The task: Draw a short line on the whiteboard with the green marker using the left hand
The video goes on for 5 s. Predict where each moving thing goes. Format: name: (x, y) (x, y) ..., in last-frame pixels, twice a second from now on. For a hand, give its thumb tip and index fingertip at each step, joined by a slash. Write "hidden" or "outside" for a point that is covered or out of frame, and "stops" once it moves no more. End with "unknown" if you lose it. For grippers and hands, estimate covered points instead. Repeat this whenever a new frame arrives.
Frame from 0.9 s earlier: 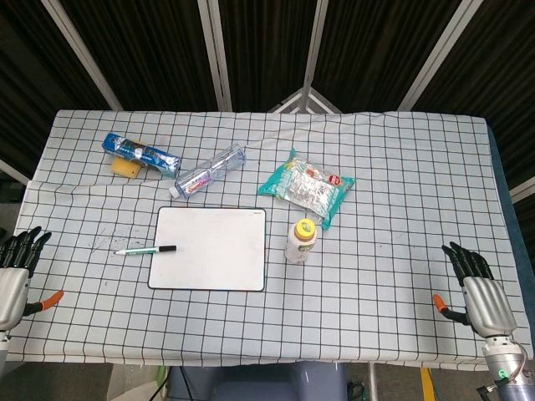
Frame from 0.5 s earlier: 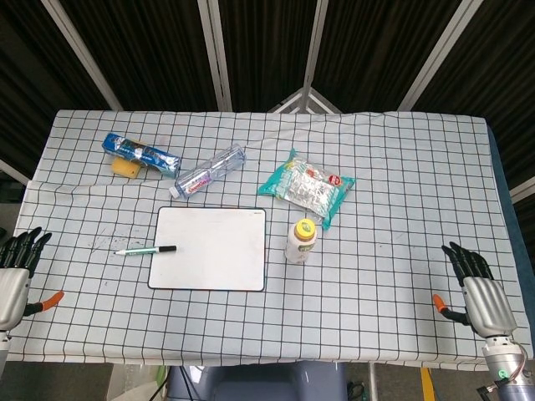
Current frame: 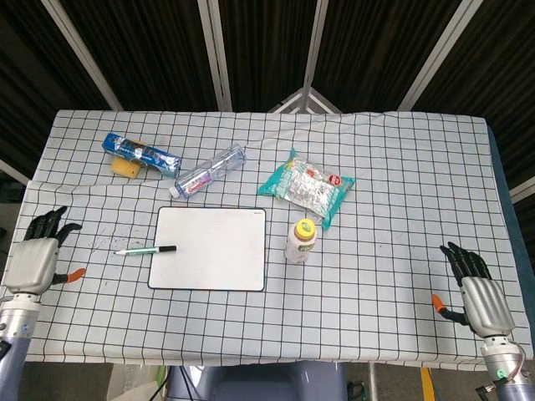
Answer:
green marker with black cap: (146, 251) (146, 251) (146, 251) (147, 250) (156, 244) (186, 236) (218, 241) (234, 243) (219, 235) (210, 228) (228, 239)
left: (84, 270)/(81, 227) (119, 261)/(117, 236) (145, 255)/(145, 242) (155, 254)/(155, 244) (164, 247)/(164, 239) (193, 240)/(192, 232) (222, 245)/(222, 236) (237, 247)/(238, 239) (222, 239)/(222, 231) (212, 232)/(213, 225) (230, 243)/(231, 236)

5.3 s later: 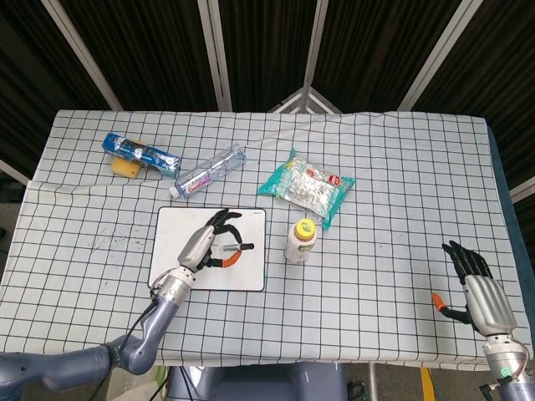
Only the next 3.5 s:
green marker with black cap: (237, 247) (238, 247) (227, 251) (196, 247) (164, 234) (146, 235) (145, 240) (147, 242)
left: (240, 251)/(241, 244) (241, 251)/(242, 244) (230, 256)/(231, 248) (200, 251)/(200, 243) (166, 238)/(166, 230) (150, 239)/(152, 232) (150, 248)/(151, 230) (147, 255)/(149, 222)

